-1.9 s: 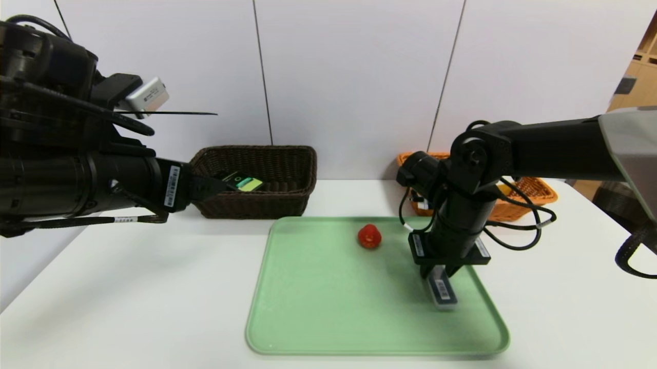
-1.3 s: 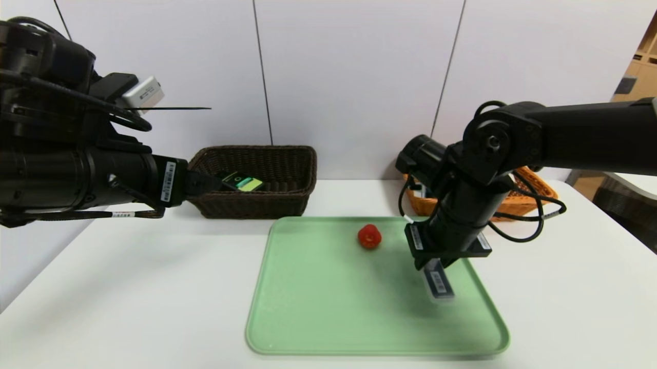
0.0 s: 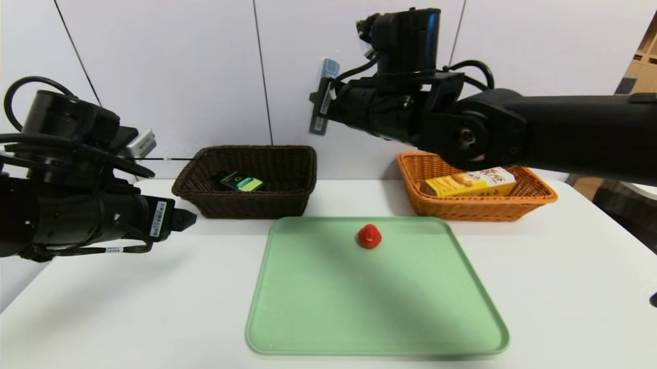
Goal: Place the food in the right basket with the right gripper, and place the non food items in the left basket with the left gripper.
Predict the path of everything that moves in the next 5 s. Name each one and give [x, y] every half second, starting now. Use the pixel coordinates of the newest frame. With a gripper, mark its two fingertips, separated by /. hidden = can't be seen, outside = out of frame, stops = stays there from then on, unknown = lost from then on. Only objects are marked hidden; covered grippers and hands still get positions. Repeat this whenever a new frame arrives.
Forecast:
small clear case with dark blue insert: [324, 96] [301, 95] [292, 129] [286, 146] [287, 167] [288, 187] [288, 187] [288, 187] hidden [288, 187] [288, 187]
robot's left gripper: [131, 208]/[192, 216] [114, 220]/[179, 227] [100, 227]/[167, 234] [98, 225]/[167, 232] [101, 225]/[168, 232] [103, 219]/[170, 225] [110, 213]/[177, 220] [179, 220]/[237, 235] [286, 209]/[341, 221] [322, 229]/[375, 247] [339, 230]/[390, 249]
robot's right gripper: [318, 100]/[331, 104] [292, 95]/[305, 99] [285, 130]/[298, 132] [282, 147]/[294, 148] [277, 153]/[298, 155] [271, 135]/[306, 139] [297, 114]/[346, 114] [362, 105]/[417, 103] [468, 67]/[526, 69] [520, 62]/[581, 66] [530, 58]/[591, 63]

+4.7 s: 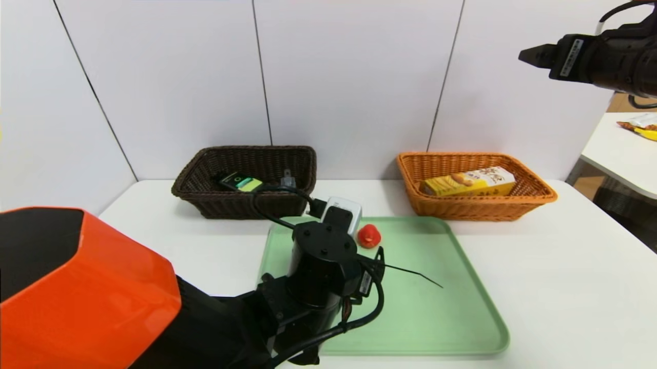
robot's left gripper: [327, 230]/[379, 249] [342, 230]/[393, 249] [350, 234]/[400, 250] [355, 233]/[403, 248] [351, 230]/[397, 243] [352, 229]/[397, 242] [364, 233]/[387, 239] [364, 231]/[383, 236] [361, 182]/[382, 186] [283, 123]/[302, 126] [266, 147]/[283, 148]
robot's right gripper: [524, 60]/[585, 64] [534, 56]/[595, 61] [539, 55]/[601, 60] [543, 54]/[605, 59] [538, 57]/[599, 62] [539, 56]/[599, 61] [542, 53]/[603, 59] [543, 52]/[604, 57] [545, 62]/[606, 67] [543, 70]/[604, 75] [541, 73]/[602, 78]

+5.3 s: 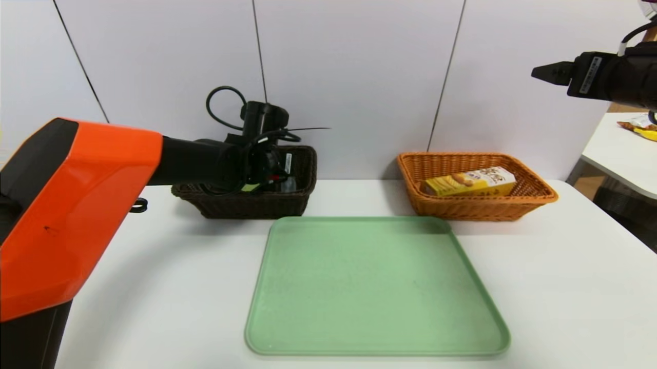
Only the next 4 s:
robot's left gripper: [263, 158]/[283, 160] [253, 148]/[285, 150] [202, 111]/[251, 114] [39, 113]/[117, 109] outside outside outside outside outside
robot's right gripper: [537, 76]/[597, 81] [536, 72]/[596, 77] [569, 99]/[633, 102] [637, 188]/outside outside outside outside outside/[627, 272] outside

